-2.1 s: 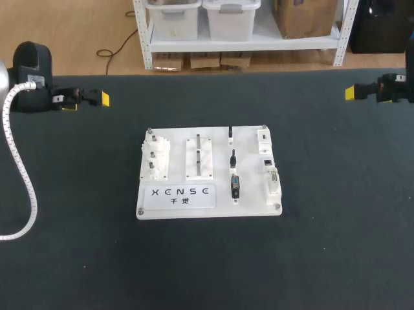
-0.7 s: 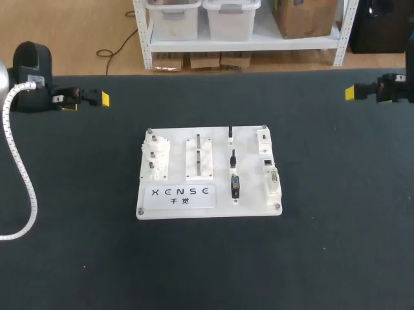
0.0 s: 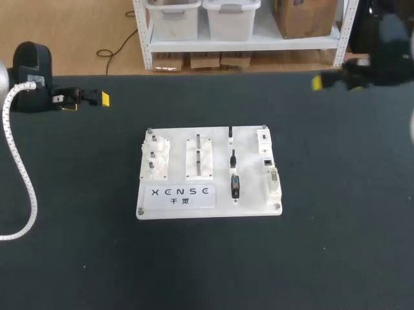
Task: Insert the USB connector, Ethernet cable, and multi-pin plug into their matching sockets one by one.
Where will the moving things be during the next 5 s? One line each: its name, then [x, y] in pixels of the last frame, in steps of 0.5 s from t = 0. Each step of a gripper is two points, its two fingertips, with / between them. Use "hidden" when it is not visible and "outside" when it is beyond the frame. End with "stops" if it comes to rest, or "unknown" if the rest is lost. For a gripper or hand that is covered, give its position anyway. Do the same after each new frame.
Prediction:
robot's right gripper: [315, 86]/[345, 86] [249, 103]/[284, 102] [219, 126]/[256, 121] [219, 129]/[255, 124] [221, 131]/[257, 126] [219, 135]/[255, 132] [217, 133]/[248, 131] [225, 136]/[239, 135] [229, 136]/[238, 135] [230, 135]/[237, 134] [230, 133]/[234, 133]

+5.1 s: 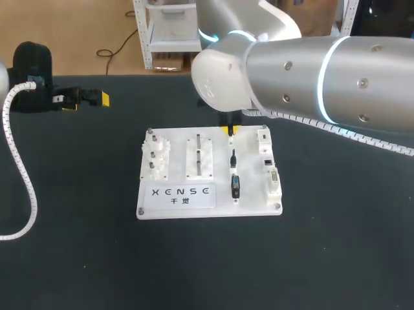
black USB connector: [230, 131] [230, 125] [244, 121] [260, 124] [264, 127] [264, 129] stops
robot's right gripper: [230, 133]/[234, 132] [230, 127]/[233, 126] [243, 120]/[247, 120] [263, 126]/[266, 126] [265, 129]/[268, 128] [265, 131]/[268, 130] stops

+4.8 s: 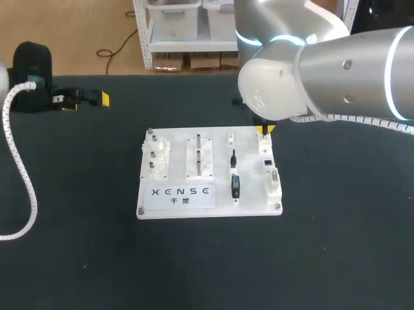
robot's right gripper: [265, 132]/[269, 132] [265, 133]/[269, 132] [265, 131]/[268, 131] [265, 132]/[269, 132] [267, 137]/[271, 137] [268, 139]/[275, 139] [248, 126]/[279, 126] [224, 136]/[263, 134] [221, 160]/[260, 157] [229, 166]/[246, 164] [234, 168]/[240, 167]

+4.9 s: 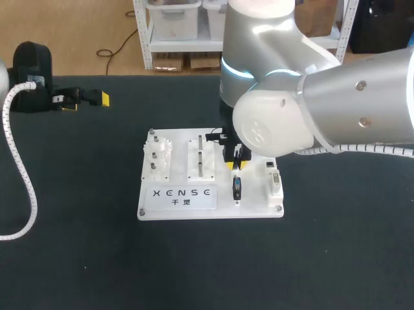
black Ethernet plug: [236, 161] [234, 157] [243, 149] [264, 151] [269, 153] [271, 155] stops
robot's right gripper: [234, 168]/[240, 168] [232, 164]/[238, 163] [241, 156]/[247, 155] [261, 158]/[267, 158] [267, 160]/[273, 159] [269, 162]/[275, 161] [269, 162]/[276, 162] [270, 164]/[276, 164] [272, 167]/[278, 167] [265, 160]/[278, 160] [244, 151]/[284, 150]

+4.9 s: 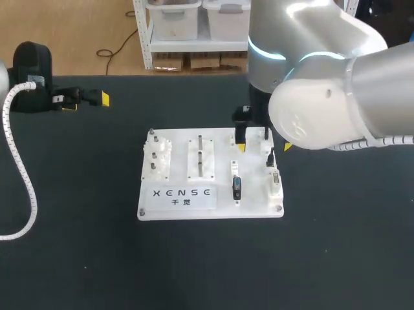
robot's right gripper: [247, 150]/[284, 149] [233, 162]/[274, 158] [227, 181]/[267, 174] [221, 189]/[261, 181] [222, 189]/[262, 180] [221, 194]/[261, 185] [220, 192]/[257, 185] [229, 191]/[247, 189] [236, 194]/[253, 193] [236, 193]/[251, 192] [233, 194]/[248, 192]

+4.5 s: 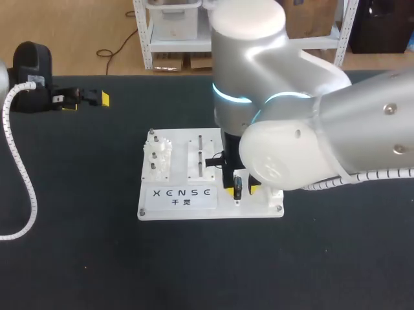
black and blue multi-pin plug: [237, 189] [237, 188] [237, 188] [238, 187] [245, 179] [255, 173] [268, 172] [277, 173] stops
robot's right gripper: [236, 193]/[251, 192] [233, 194]/[248, 192] [235, 192]/[245, 191] [235, 191]/[242, 190] [234, 186]/[242, 185] [253, 176]/[260, 175] [269, 176]/[277, 175] [275, 176]/[283, 176] stops

